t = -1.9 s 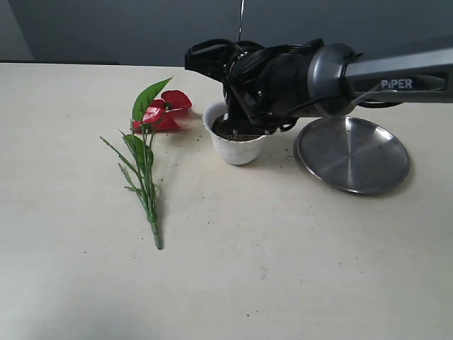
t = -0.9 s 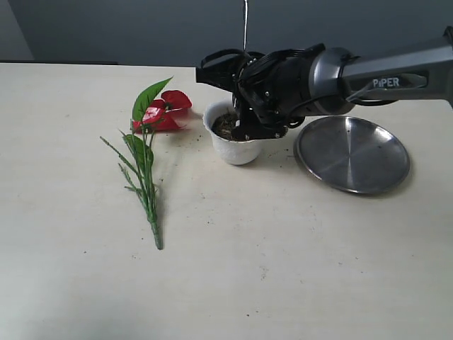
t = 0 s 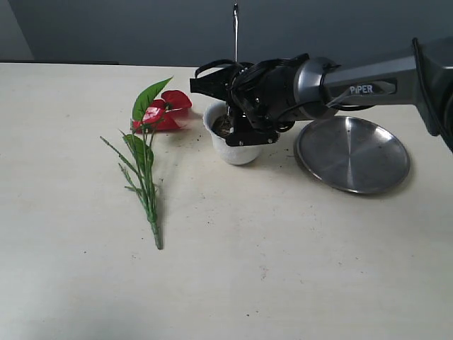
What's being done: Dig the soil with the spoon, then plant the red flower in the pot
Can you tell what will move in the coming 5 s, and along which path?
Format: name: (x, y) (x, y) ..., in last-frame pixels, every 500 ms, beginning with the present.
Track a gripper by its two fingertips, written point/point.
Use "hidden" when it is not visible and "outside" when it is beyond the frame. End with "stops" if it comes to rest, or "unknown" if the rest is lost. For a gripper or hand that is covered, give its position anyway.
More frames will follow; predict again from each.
robot's right gripper: (235, 78)/(233, 78) (234, 74)/(231, 74) (234, 67)/(232, 68) (237, 73)/(235, 74) (237, 89)/(235, 89) (230, 93)/(228, 93) (229, 78)/(226, 78) (229, 77)/(227, 78) (229, 91)/(227, 91) (227, 81)/(225, 82) (237, 74)/(235, 75)

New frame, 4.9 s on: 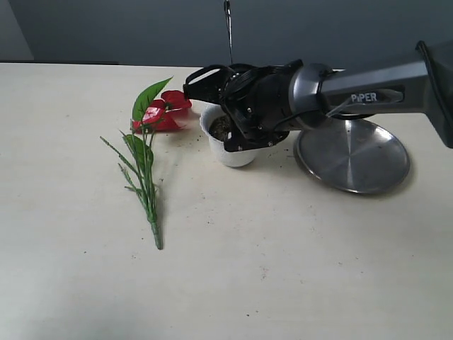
metal spoon: (231, 69) (229, 70) (229, 74) (230, 75) (233, 66) (238, 65) (252, 66) (274, 74) (283, 79) (277, 88) hidden
robot's right gripper: (232, 77)/(230, 78) (229, 66)/(227, 67) (230, 86)/(228, 86) (230, 88)/(228, 88) (235, 71)/(233, 71) (235, 74)/(233, 73) (248, 67)/(246, 66) (267, 79)/(265, 77) (271, 80)/(270, 78) (265, 90)/(264, 87) (270, 93)/(269, 90)

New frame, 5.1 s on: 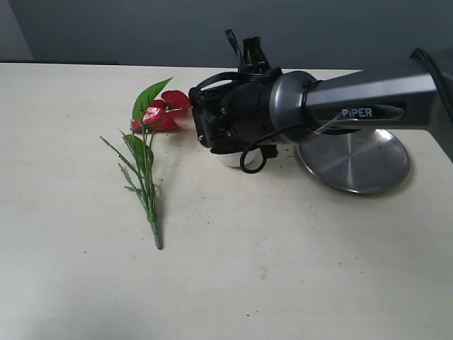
metal spoon: hidden hidden hidden hidden hidden (276, 118) (269, 124) (268, 115) (250, 123) (289, 73) (370, 56)
robot's right gripper: (272, 94)/(272, 92) (266, 112)/(266, 110) (254, 98)/(254, 96) (254, 101)/(255, 99) (244, 104)/(245, 102) (248, 109)/(249, 107) (252, 113)/(254, 111) (257, 94)/(259, 93) (240, 104)/(243, 103) (283, 51)/(286, 50) (376, 31)/(379, 31)

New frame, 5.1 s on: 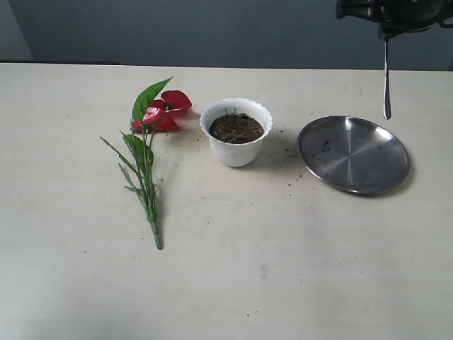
metal spoon: (386, 53) (374, 98) (367, 119) (360, 140) (366, 144) (364, 151) (358, 154) (354, 152) stops
robot's right gripper: (386, 32)/(389, 32) (371, 83)/(373, 83) (365, 114)/(367, 114) (351, 127)/(353, 127) (367, 127)/(370, 127) (358, 144)/(360, 145) (353, 147)/(355, 147) (348, 144)/(350, 144) (347, 148)/(349, 149) (346, 149)/(349, 149) (342, 133)/(355, 134)

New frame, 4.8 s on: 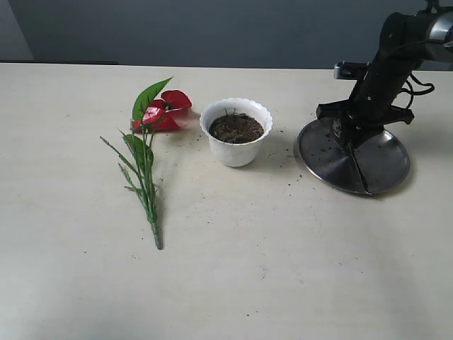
robot's right gripper: (340, 146)/(353, 147) (354, 108)/(355, 108) (371, 70)/(371, 70) (365, 43)/(365, 43) (380, 41)/(380, 41) (392, 30)/(392, 30) outside outside outside outside outside

